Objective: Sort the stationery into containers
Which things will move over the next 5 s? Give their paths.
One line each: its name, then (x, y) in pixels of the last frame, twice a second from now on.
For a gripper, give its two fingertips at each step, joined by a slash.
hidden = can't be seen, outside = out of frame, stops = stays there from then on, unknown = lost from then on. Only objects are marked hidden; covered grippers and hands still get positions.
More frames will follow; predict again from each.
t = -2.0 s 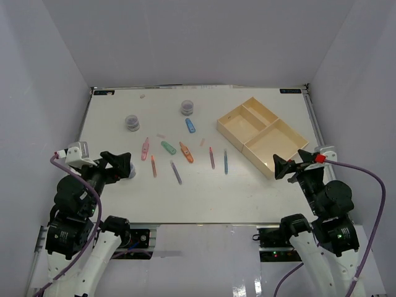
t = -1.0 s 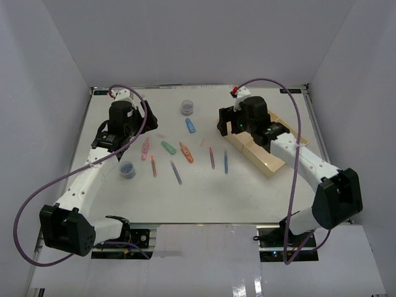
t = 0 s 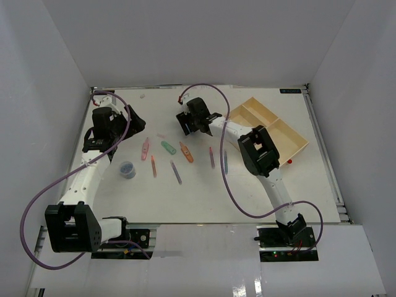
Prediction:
blue highlighter: (190, 126) hidden hidden hidden hidden (263, 121) hidden hidden hidden hidden hidden
robot's right gripper: (185, 129)/(195, 122) (188, 126)/(191, 124) (209, 95)/(213, 91) (256, 105)/(259, 102) (256, 115)/(263, 109) (250, 102)/(263, 91) (178, 135)/(188, 122) (164, 150)/(172, 138) (164, 151)/(168, 144) (166, 144)/(168, 140) (225, 102)/(228, 99)

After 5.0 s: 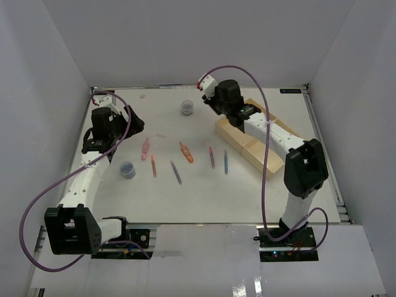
orange highlighter: (186, 152) (186, 152) (186, 152) (186, 152) (186, 152) (186, 152) (186, 152) (185, 152) (185, 149) (186, 144) (185, 135)
robot's left gripper: (125, 129)/(143, 122) (125, 129)/(143, 122) (126, 129)/(143, 122) (127, 129)/(144, 123) (127, 130)/(144, 123) (127, 129)/(144, 123) (127, 129)/(144, 123) (127, 129)/(144, 123) (128, 129)/(145, 123) (142, 134)/(156, 128) (161, 143)/(174, 136)
robot's right gripper: (213, 102)/(216, 98) (255, 106)/(260, 103) (254, 112)/(262, 107) (246, 102)/(260, 94) (195, 148)/(207, 137) (187, 166)/(198, 158) (187, 164)/(196, 158) (188, 161)/(192, 158) (191, 161)/(194, 159) (192, 150)/(195, 148) (191, 142)/(194, 139)

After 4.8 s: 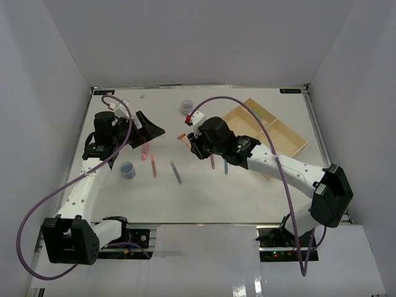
orange highlighter: (186, 142) (184, 128) (183, 117) (182, 118) (180, 117) (181, 119) (182, 120) (184, 120) (186, 122) (192, 122) (193, 123)
robot's left gripper: (152, 137)/(164, 131) (167, 147)/(180, 140) (172, 138)/(183, 130) (173, 133)/(183, 123) (171, 128)/(180, 117) (169, 127)/(178, 116) (168, 123)/(178, 114) (168, 124)/(178, 114) (169, 123)/(179, 114) (162, 124)/(177, 118) (162, 97)/(178, 97)
robot's right gripper: (192, 149)/(195, 146) (189, 132)/(192, 129) (188, 128)/(192, 125) (187, 127)/(190, 124) (186, 128)/(190, 125) (190, 132)/(194, 129) (189, 133)/(193, 130) (190, 134)/(193, 131) (190, 132)/(193, 129) (198, 133)/(201, 129) (198, 131)/(201, 126)

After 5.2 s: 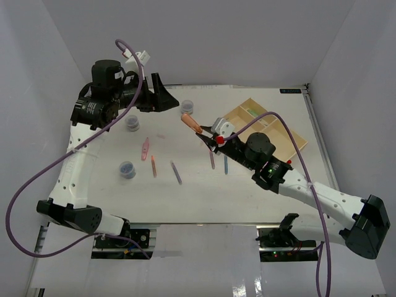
orange highlighter: (192, 124) (187, 126) (184, 128) (183, 130) (183, 129) (184, 129) (186, 127) (188, 127) (188, 126) (193, 128) (213, 133)
robot's left gripper: (165, 102)/(179, 102) (170, 116)/(181, 118) (173, 118)/(180, 120) (177, 123)/(179, 123) (177, 123)/(180, 123) (179, 123)/(181, 123) (181, 121)/(183, 122) (185, 124)/(187, 125) (183, 124)/(191, 127) (171, 115)/(184, 119) (159, 121)/(175, 122)
robot's right gripper: (196, 131)/(199, 127) (190, 132)/(193, 128) (187, 134)/(190, 129) (187, 136)/(189, 131) (187, 135)/(189, 130) (188, 135)/(190, 130) (188, 132)/(191, 127) (187, 130)/(190, 125) (188, 129)/(190, 124) (197, 135)/(200, 130) (222, 141)/(225, 137)

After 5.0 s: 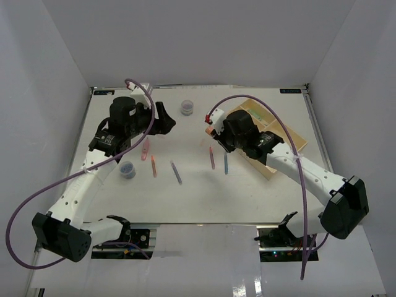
orange highlighter: (213, 133) hidden hidden hidden (254, 114) hidden hidden hidden hidden hidden hidden
robot's left gripper: (159, 121)/(175, 122) (157, 133)/(173, 133) (155, 134)/(171, 135) (155, 134)/(171, 134) (155, 134)/(171, 134) (146, 144)/(163, 142) (136, 155)/(148, 151) (138, 158)/(147, 156) (140, 157)/(148, 156) (143, 156)/(149, 155) (144, 155)/(148, 155)
robot's right gripper: (220, 141)/(223, 138) (256, 121)/(260, 119) (259, 113)/(263, 110) (257, 114)/(260, 112) (254, 113)/(262, 107) (255, 97)/(275, 87) (246, 128)/(262, 121) (244, 131)/(259, 122) (243, 132)/(258, 122) stops

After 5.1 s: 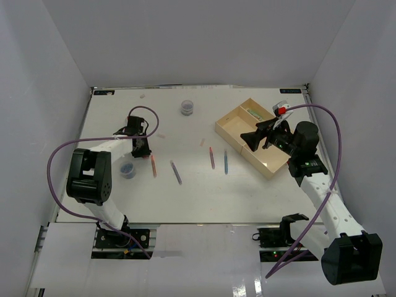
pink highlighter: (146, 149) (162, 130) (186, 123) (190, 124) (189, 130) (190, 130) (191, 129) (190, 130) (189, 131) stops
robot's left gripper: (144, 155)/(148, 154) (159, 142)/(163, 142) (180, 134)/(183, 136) (183, 133)/(186, 136) stops
robot's right gripper: (241, 133)/(256, 124) (235, 134)/(248, 123) (207, 129)/(218, 121) (195, 123)/(206, 119) (190, 122)/(199, 119) (192, 121)/(194, 120) (193, 120)/(196, 119) (190, 122)/(197, 119) (186, 126)/(194, 122) (185, 127)/(193, 123) (183, 129)/(191, 124)

